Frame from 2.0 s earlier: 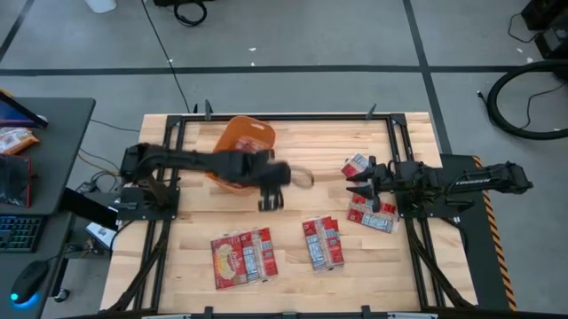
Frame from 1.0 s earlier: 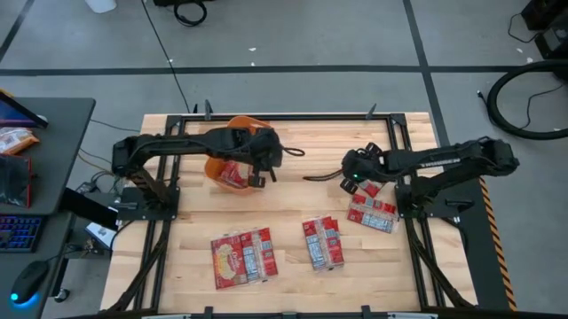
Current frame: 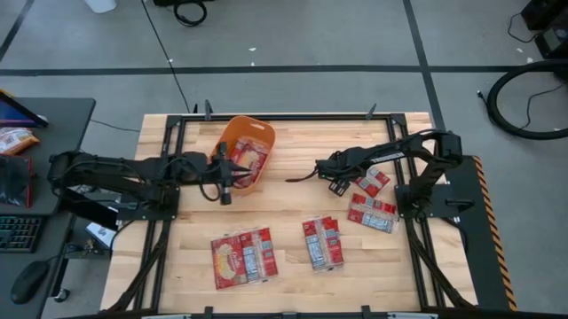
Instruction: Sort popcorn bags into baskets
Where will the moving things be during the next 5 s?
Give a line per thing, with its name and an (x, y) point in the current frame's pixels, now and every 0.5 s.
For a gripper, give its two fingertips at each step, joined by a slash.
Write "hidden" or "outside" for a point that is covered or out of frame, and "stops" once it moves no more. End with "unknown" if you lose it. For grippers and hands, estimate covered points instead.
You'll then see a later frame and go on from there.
red popcorn bag: (366, 175) (366, 175) (352, 175) (337, 175) (325, 175) (320, 176) (318, 178) (318, 179) (318, 179) (314, 175) (294, 146)
robot's left gripper: (251, 170)/(251, 174) (246, 179)/(246, 182) stops
robot's right gripper: (344, 179)/(351, 169) (346, 177)/(349, 172) (341, 177)/(341, 177) (317, 173)/(317, 173) (307, 178)/(308, 176) (312, 182)/(315, 174) (303, 174)/(306, 166) (303, 177)/(305, 169) (304, 175)/(304, 175) (300, 167)/(300, 167) (284, 144)/(284, 144)

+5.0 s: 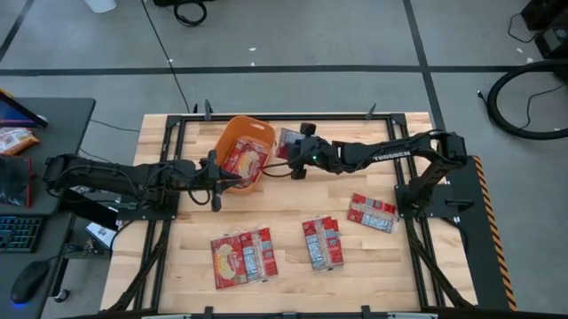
red popcorn bag: (294, 146) (280, 140) (255, 144) (238, 155) (242, 161) stops
robot's right gripper: (284, 144)/(284, 144) (269, 142)/(269, 142) (241, 141)/(241, 141) (239, 159)/(238, 157) (252, 161)/(250, 154) (284, 204)/(282, 196) (326, 217)/(325, 209) (351, 221)/(354, 212) (353, 224)/(357, 212) (355, 221)/(358, 211) (353, 216)/(353, 216)

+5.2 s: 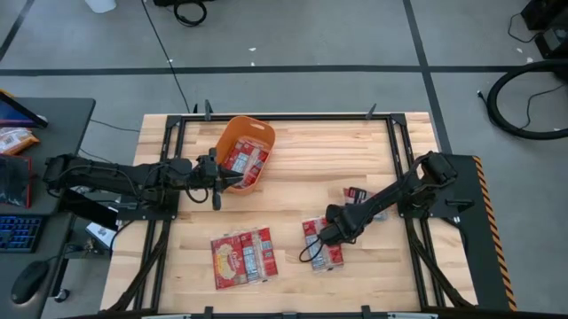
red popcorn bag: (366, 204) (350, 194) (329, 182) (295, 168) (249, 158) (246, 155) (242, 153) (244, 151) stops
robot's left gripper: (244, 175)/(245, 178) (244, 175)/(245, 178) (244, 175)/(245, 178) (244, 175)/(245, 178) (240, 178)/(240, 182) (228, 194)/(227, 197) (226, 202)/(225, 206) (226, 202)/(225, 206) (227, 197)/(227, 201) (229, 182)/(229, 185) (229, 187)/(229, 190)
robot's right gripper: (351, 211)/(351, 211) (341, 203)/(341, 203) (322, 190)/(322, 190) (294, 179)/(294, 179) (257, 168)/(257, 168) (242, 161)/(242, 161) (238, 156)/(238, 156) (258, 141)/(260, 137) (280, 170)/(282, 162) (297, 219)/(301, 211) (301, 239)/(307, 231)

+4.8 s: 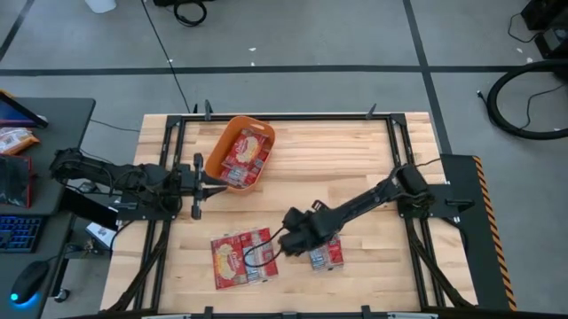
robot's left gripper: (229, 184)/(229, 188) (229, 191)/(229, 195) (227, 195)/(227, 199) (227, 197)/(226, 200) (227, 197)/(226, 200) (227, 197)/(226, 201) (234, 206)/(234, 210) (253, 219)/(252, 222) (273, 225)/(272, 228) (295, 232)/(294, 235) (304, 239)/(303, 242)
robot's right gripper: (298, 230)/(304, 223) (302, 250)/(308, 243) (304, 255)/(311, 248) (308, 252)/(315, 244) (315, 250)/(316, 247) (314, 249)/(314, 249) (318, 252)/(321, 248) (333, 252)/(337, 248) (344, 248)/(350, 242) stops

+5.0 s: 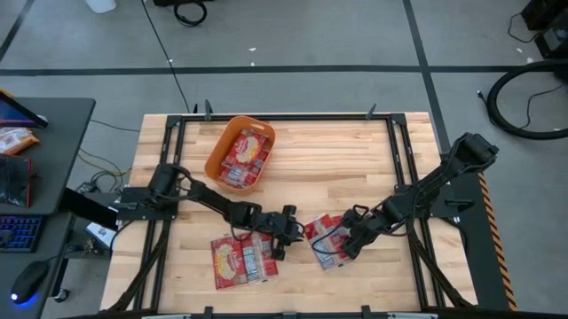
red popcorn bag: (324, 242) (318, 243) (314, 242) (310, 233) (306, 218) (300, 211) (291, 211) (282, 209) (282, 207) (250, 166) (246, 148)
robot's left gripper: (304, 239)/(303, 242) (301, 241)/(300, 244) (298, 243)/(297, 246) (294, 241)/(293, 244) (280, 231)/(279, 234) (273, 216)/(272, 222) (274, 200)/(274, 217) (279, 202)/(278, 214) (278, 207)/(278, 209) (255, 163)/(255, 166) (244, 141)/(245, 143)
robot's right gripper: (344, 250)/(349, 244) (331, 253)/(336, 248) (320, 250)/(325, 245) (317, 245)/(319, 242) (318, 232)/(319, 231) (310, 214)/(311, 212) (303, 218)/(303, 215) (292, 214)/(292, 211) (296, 213)/(296, 206) (314, 198)/(318, 186) (309, 206)/(312, 195)

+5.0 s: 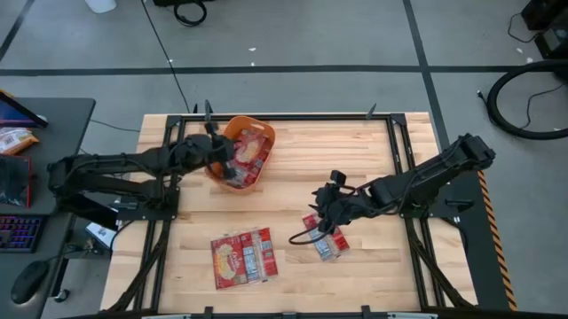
robot's left gripper: (244, 141)/(245, 143) (233, 137)/(234, 139) (232, 137)/(233, 139) (236, 132)/(240, 138) (251, 165)/(251, 175) (232, 121)/(237, 130) (246, 141)/(249, 151) (251, 153)/(251, 163) (251, 162)/(248, 172) (249, 147)/(246, 156) (240, 146)/(244, 153)
robot's right gripper: (309, 206)/(312, 195) (309, 206)/(311, 195) (305, 205)/(307, 193) (305, 208)/(308, 196) (305, 208)/(308, 196) (304, 208)/(307, 197) (301, 210)/(303, 198) stops

